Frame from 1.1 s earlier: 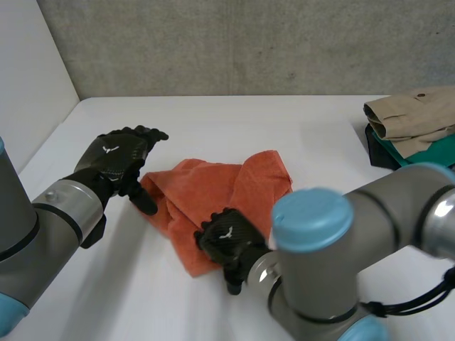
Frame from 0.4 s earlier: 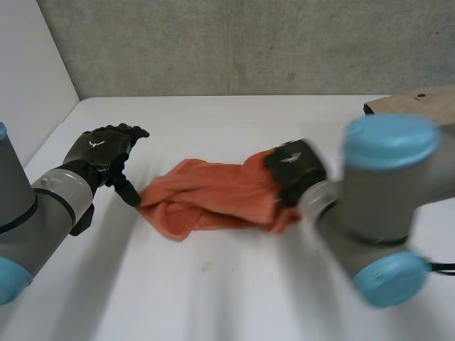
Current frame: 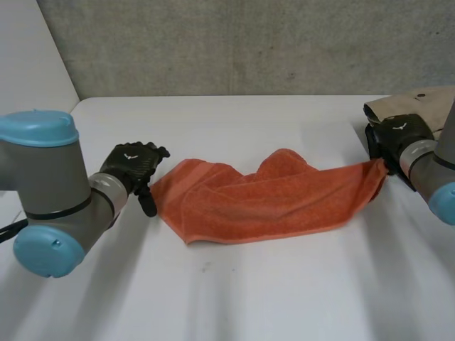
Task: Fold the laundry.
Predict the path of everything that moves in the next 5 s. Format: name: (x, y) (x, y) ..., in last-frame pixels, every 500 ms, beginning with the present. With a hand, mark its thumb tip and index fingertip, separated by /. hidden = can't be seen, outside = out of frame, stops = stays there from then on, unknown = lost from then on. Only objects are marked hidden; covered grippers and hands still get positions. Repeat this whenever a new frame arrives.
orange towel: (259, 200) (263, 201) (265, 201) (271, 201) (255, 195) (259, 151) (235, 96) (235, 173) (242, 173) (245, 171) (244, 209)
left black-gloved robot hand: (151, 213)/(167, 154) (141, 204)/(167, 156) (180, 224)/(206, 190) (200, 228)/(217, 203) (185, 203)/(197, 179) (171, 105)/(181, 85) (144, 112)/(151, 91) (136, 194)/(152, 146) (147, 224)/(166, 186) (157, 213)/(171, 192) (106, 245)/(130, 221)
right black-gloved robot hand: (387, 170)/(375, 153) (370, 219)/(338, 166) (366, 244)/(335, 192) (353, 231)/(328, 184) (340, 187)/(329, 162) (354, 114)/(341, 92) (347, 98)/(332, 75) (341, 203)/(326, 181) (342, 206)/(327, 183) (348, 203)/(333, 182) (388, 250)/(354, 229)

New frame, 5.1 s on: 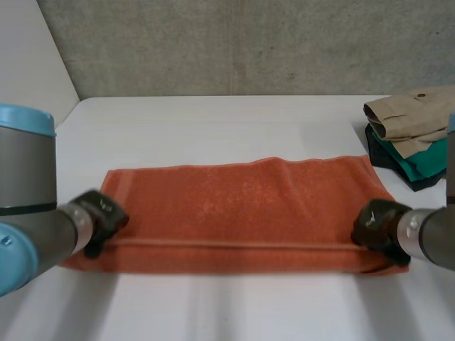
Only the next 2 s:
orange towel: (244, 219) (231, 25) (238, 161) (243, 173) (245, 207)
left black-gloved robot hand: (92, 254)/(119, 228) outside (107, 175)/(114, 158) (88, 209)/(101, 193) (91, 207)/(109, 185)
right black-gloved robot hand: (398, 261)/(358, 241) outside (358, 190)/(345, 171) (387, 218)/(368, 197) (398, 207)/(371, 187)

